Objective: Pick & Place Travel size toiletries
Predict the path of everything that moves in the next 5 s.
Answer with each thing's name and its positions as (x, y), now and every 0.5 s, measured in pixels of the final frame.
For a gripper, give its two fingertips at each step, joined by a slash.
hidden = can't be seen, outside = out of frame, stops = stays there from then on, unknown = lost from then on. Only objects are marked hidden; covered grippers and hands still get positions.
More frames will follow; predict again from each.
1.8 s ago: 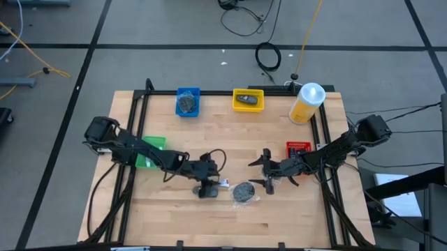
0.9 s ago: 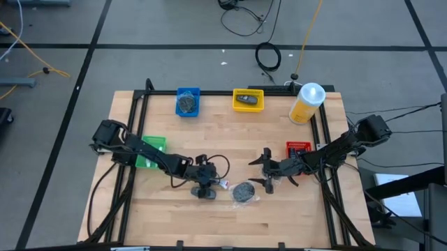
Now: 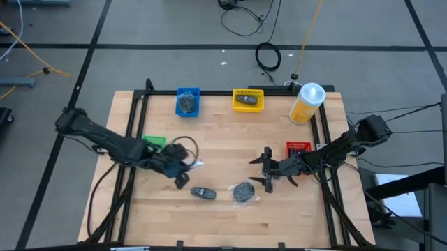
small white tube: (193, 165) (160, 149) hidden hidden hidden (154, 155) stops
plastic-wrapped gray disc: (271, 174) (271, 174) (271, 174) (271, 174) (271, 174) (270, 174) (268, 173) (263, 174) (263, 174) (262, 174) (250, 167)
robot's left gripper: (191, 168)/(191, 168) (154, 155)/(155, 155) (147, 152)/(149, 152) (144, 151)/(151, 153) (188, 150)/(193, 157) (223, 164)/(226, 174) (227, 166)/(229, 175) (226, 162)/(230, 171) (228, 156)/(232, 164) stops
robot's right gripper: (248, 177)/(248, 164) (247, 176)/(248, 162) (247, 176)/(248, 163) (247, 176)/(248, 163) (251, 192)/(248, 178) (267, 177)/(269, 164) (265, 171)/(267, 160) (257, 169)/(257, 166) (254, 165)/(254, 165) (258, 171)/(258, 162) (250, 157)/(250, 156)

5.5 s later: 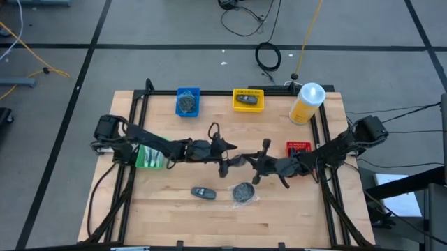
plastic-wrapped gray disc: (238, 160) (235, 156) (215, 129) (194, 96) hidden (188, 104) stops
plastic-wrapped gray disc: (243, 192) (243, 192) (243, 192) (243, 192) (243, 192) (243, 192) (243, 192) (243, 192) (243, 192) (242, 188) (238, 178)
robot's left gripper: (238, 148)/(241, 160) (239, 152)/(240, 157) (212, 129)/(212, 130) (189, 98)/(190, 100) (182, 100)/(182, 107) (182, 96)/(184, 99) (186, 99)/(187, 99) (184, 90)/(185, 91) (216, 136)/(216, 137) (227, 169)/(227, 170) (232, 180)/(229, 187)
robot's right gripper: (241, 155)/(241, 155) (242, 153)/(242, 153) (247, 154)/(249, 150) (247, 156)/(249, 150) (248, 156)/(249, 151) (247, 155)/(249, 150) (248, 154)/(250, 149) (247, 157)/(249, 152) (251, 199)/(247, 188) (248, 198)/(245, 191) (242, 184)/(242, 184)

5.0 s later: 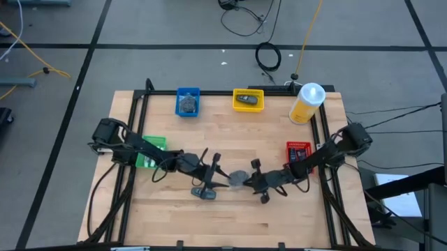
plastic-wrapped gray disc: (238, 178) (235, 169) (235, 169) (209, 132) (188, 103) stops
robot's left gripper: (232, 180)/(229, 187) (230, 164)/(230, 179) (231, 166)/(231, 170) (209, 146)/(209, 147) (185, 111)/(186, 113) (184, 101)/(184, 102) (182, 99)/(182, 101) (184, 102)/(184, 103) (185, 95)/(186, 99) (188, 89)/(190, 96) (187, 93)/(188, 94)
robot's right gripper: (242, 184)/(242, 184) (240, 173)/(240, 172) (240, 173)/(240, 172) (247, 175)/(247, 168) (248, 175)/(247, 168) (248, 175)/(247, 168) (248, 173)/(247, 166) stops

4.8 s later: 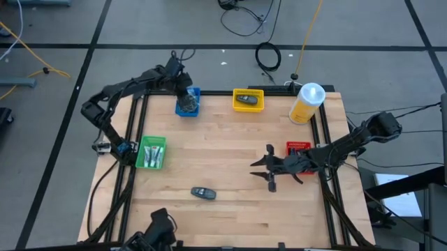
gray deodorant stick: (203, 193) (203, 193) (203, 193) (203, 193) (204, 193) (204, 193) (205, 189) (222, 184) (224, 184) (228, 175) (235, 146)
robot's left gripper: (187, 92)/(188, 93) (188, 96)/(188, 96) (193, 92)/(193, 92) (194, 151)/(194, 152) (191, 190)/(191, 190) (200, 189)/(200, 189) (203, 183)/(203, 184) (202, 183)/(202, 184) (202, 183)/(202, 184) (202, 183)/(202, 184) (204, 179)/(204, 180)
robot's right gripper: (250, 172)/(250, 166) (251, 172)/(250, 165) (250, 172)/(250, 166) (237, 184)/(235, 172) (208, 200)/(208, 184) (205, 202)/(205, 189) (206, 195)/(207, 186) (225, 187)/(226, 178) (228, 190)/(229, 177) (228, 185)/(228, 176) (253, 124)/(256, 116)

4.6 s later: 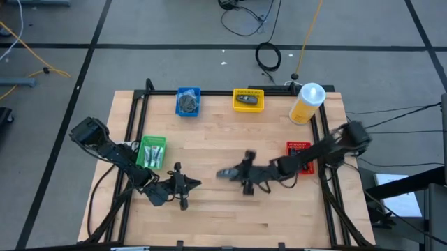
gray deodorant stick: (228, 174) (237, 139) (246, 105) (248, 98) stops
robot's left gripper: (202, 183)/(202, 184) (204, 177)/(204, 178) (207, 169)/(208, 170) (208, 171)/(208, 172) (208, 171)/(208, 172) (208, 172)/(208, 173) (212, 161)/(212, 162) (215, 152)/(215, 152) (193, 142)/(193, 143) (181, 136)/(181, 137) (180, 147)/(180, 147)
robot's right gripper: (231, 179)/(231, 170) (255, 114)/(259, 107) (250, 101)/(253, 95) (250, 105)/(253, 98) (248, 106)/(253, 98) (268, 149)/(267, 142) (282, 155)/(282, 155) stops

